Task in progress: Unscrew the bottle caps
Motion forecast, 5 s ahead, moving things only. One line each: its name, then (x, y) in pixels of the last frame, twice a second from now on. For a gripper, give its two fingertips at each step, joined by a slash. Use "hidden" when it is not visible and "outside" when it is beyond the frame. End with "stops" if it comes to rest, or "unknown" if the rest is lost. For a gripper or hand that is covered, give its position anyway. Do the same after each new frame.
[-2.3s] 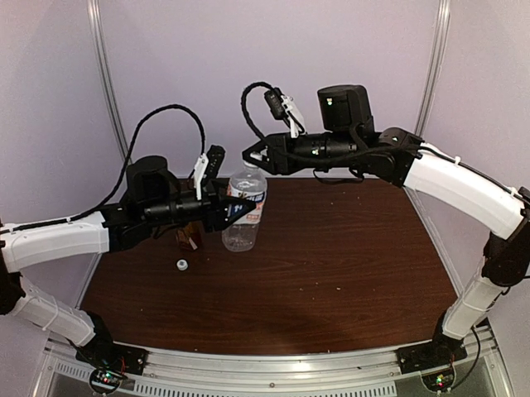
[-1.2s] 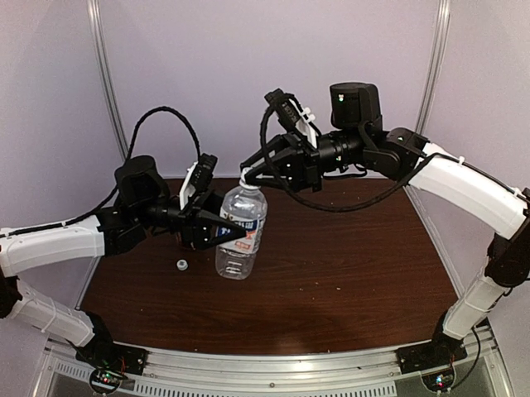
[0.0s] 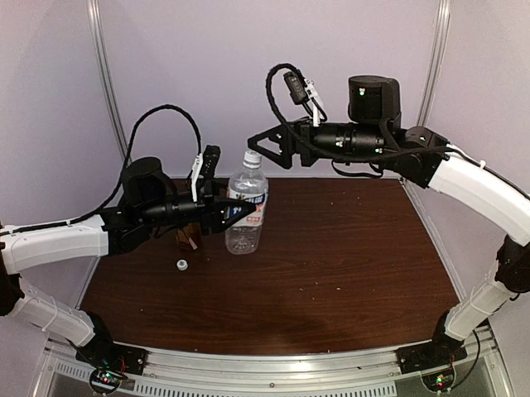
clear plastic bottle: (247, 206) (245, 205) (243, 205) (243, 207) (245, 217) (244, 227) (245, 225) (247, 220) (248, 213) (246, 209) (245, 208)
white bottle cap: (253, 157) (250, 157) (250, 157) (250, 157) (251, 166) (251, 174) (251, 171) (254, 168) (255, 163) (254, 159) (253, 158)
robot's left gripper: (250, 194)/(254, 206) (246, 192)/(253, 203) (245, 192)/(253, 204) (245, 192)/(252, 204) (252, 207)/(248, 224) (254, 215)/(246, 231) (254, 213)/(246, 230) (254, 205)/(250, 222) (252, 200)/(255, 214) (249, 194)/(255, 208) (248, 194)/(254, 207)
robot's right gripper: (249, 143)/(269, 136) (243, 151)/(262, 147) (242, 154)/(255, 152) (243, 155)/(250, 154) (248, 170)/(247, 163) (250, 178)/(247, 169) (250, 183)/(246, 171) (252, 187)/(249, 167) (245, 151)/(262, 142) (243, 154)/(261, 150) (244, 157)/(253, 155)

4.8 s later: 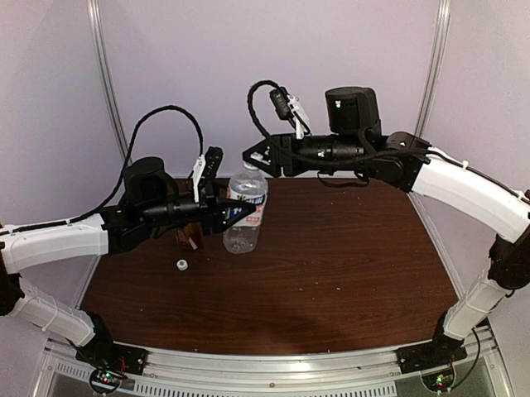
clear plastic bottle: (245, 208) (244, 208) (244, 227) (244, 238) (244, 235) (248, 225) (248, 211) (244, 208) (243, 206) (242, 211) (237, 224)
white bottle cap: (253, 158) (253, 158) (255, 177) (257, 186) (256, 183) (260, 175) (260, 162) (256, 156) (255, 156) (253, 158) (257, 166)
robot's left gripper: (249, 194)/(254, 207) (248, 194)/(254, 207) (254, 215)/(249, 232) (256, 226)/(246, 243) (256, 224)/(245, 241) (258, 214)/(253, 230) (253, 199)/(257, 213) (248, 193)/(254, 206) (247, 194)/(254, 206) (246, 197)/(250, 213) (247, 215)/(243, 234)
robot's right gripper: (244, 156)/(257, 154) (244, 157)/(251, 155) (251, 179)/(250, 172) (255, 191)/(250, 182) (258, 189)/(251, 173) (259, 179)/(256, 160) (248, 144)/(267, 136) (244, 158)/(261, 153) (247, 156)/(255, 154) (247, 158)/(252, 154) (252, 166)/(254, 160)

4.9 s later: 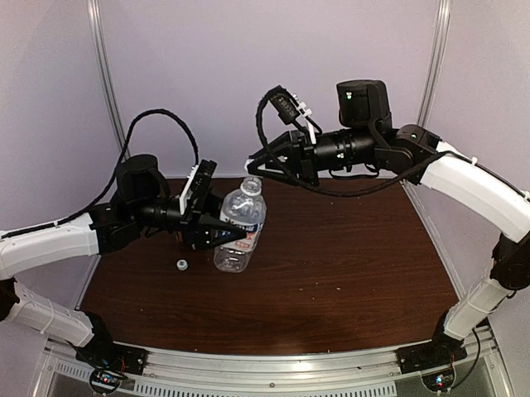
clear plastic bottle: (241, 226) (209, 214) (194, 203) (180, 191) (174, 184) (185, 186) (200, 193) (223, 209) (238, 220) (245, 218) (253, 216)
white bottle cap: (254, 165) (277, 171) (266, 208) (254, 245) (246, 270) (245, 274) stops
robot's left gripper: (249, 214)/(245, 233) (214, 199)/(217, 219) (164, 169)/(179, 177) (164, 175)/(180, 180) (169, 172)/(185, 177) (175, 170)/(190, 176) (204, 183)/(215, 191) (229, 197)/(234, 208) (242, 212)/(244, 224) (241, 210)/(245, 225) (225, 201)/(241, 221)
robot's right gripper: (250, 168)/(251, 162) (268, 172)/(273, 167) (256, 226)/(262, 222) (242, 264)/(247, 259) (240, 269)/(246, 263) (244, 271)/(254, 260) (254, 218)/(269, 202) (244, 179)/(257, 160) (240, 187)/(245, 177) (241, 187)/(243, 182) (254, 177)/(260, 172)

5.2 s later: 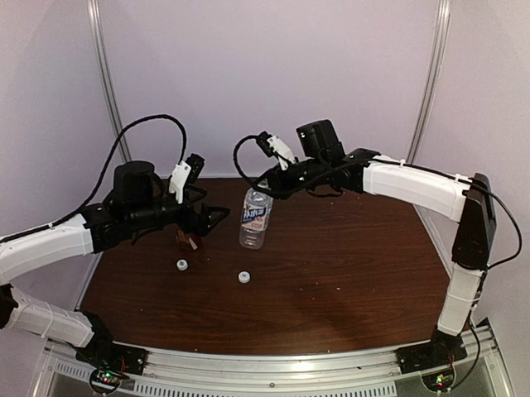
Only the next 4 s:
clear plastic bottle: (257, 215) (254, 225) (254, 222) (253, 224) stops
robot's left gripper: (207, 193)/(229, 212) (180, 183)/(208, 198) (177, 187)/(205, 201) (174, 186)/(203, 200) (172, 185)/(201, 198) (167, 187)/(196, 199) (145, 184)/(176, 189) (127, 181)/(158, 180) (123, 171)/(154, 175)
robot's right gripper: (254, 186)/(261, 182) (251, 199)/(258, 195) (249, 198)/(255, 192) (242, 206)/(251, 198) (238, 212)/(257, 195) (246, 185)/(271, 169) (293, 148)/(321, 140) (318, 153)/(346, 148) (333, 174)/(361, 166)

